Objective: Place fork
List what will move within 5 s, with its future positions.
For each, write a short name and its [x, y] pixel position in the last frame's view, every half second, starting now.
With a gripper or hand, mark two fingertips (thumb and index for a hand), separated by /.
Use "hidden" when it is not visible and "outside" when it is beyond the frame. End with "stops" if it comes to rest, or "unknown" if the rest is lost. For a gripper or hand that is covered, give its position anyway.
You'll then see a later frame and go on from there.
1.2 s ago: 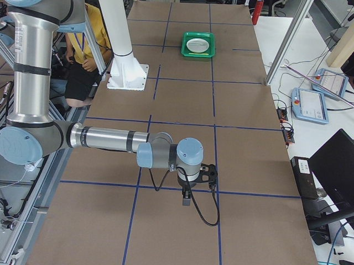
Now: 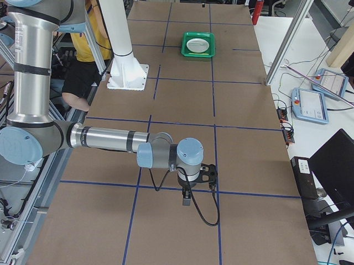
pale green plastic fork: [197, 44] [197, 44] [197, 44] [197, 44] [197, 44] [197, 44] [197, 40] [197, 35] stops
right gripper: [204, 7]/[204, 6] [201, 20]/[201, 19] [199, 33]/[199, 32] [197, 43]/[197, 42] [197, 45]/[197, 43] [197, 45]/[197, 44] [196, 41]/[196, 39] [196, 36]/[196, 35] [196, 36]/[196, 35] [199, 32]/[199, 31] outside
human hand on the left: outside outside outside [86, 73]/[84, 77] [83, 67]/[80, 71] [79, 60]/[77, 64] [86, 60]/[86, 65] [95, 64]/[97, 69] [98, 79]/[96, 83] stops
human hand on the right: outside outside outside [85, 67]/[85, 72] [85, 67]/[84, 71] [86, 63]/[86, 68] outside outside outside [96, 68]/[98, 73] [96, 71]/[98, 76]

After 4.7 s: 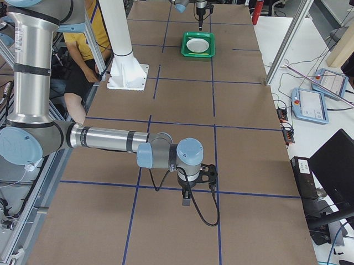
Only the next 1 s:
human hand on the left: [97, 78]/[97, 82] [98, 82]/[97, 86] [99, 86]/[98, 90]
human hand on the right: [96, 68]/[98, 73] [97, 72]/[99, 77] [98, 75]/[99, 80]

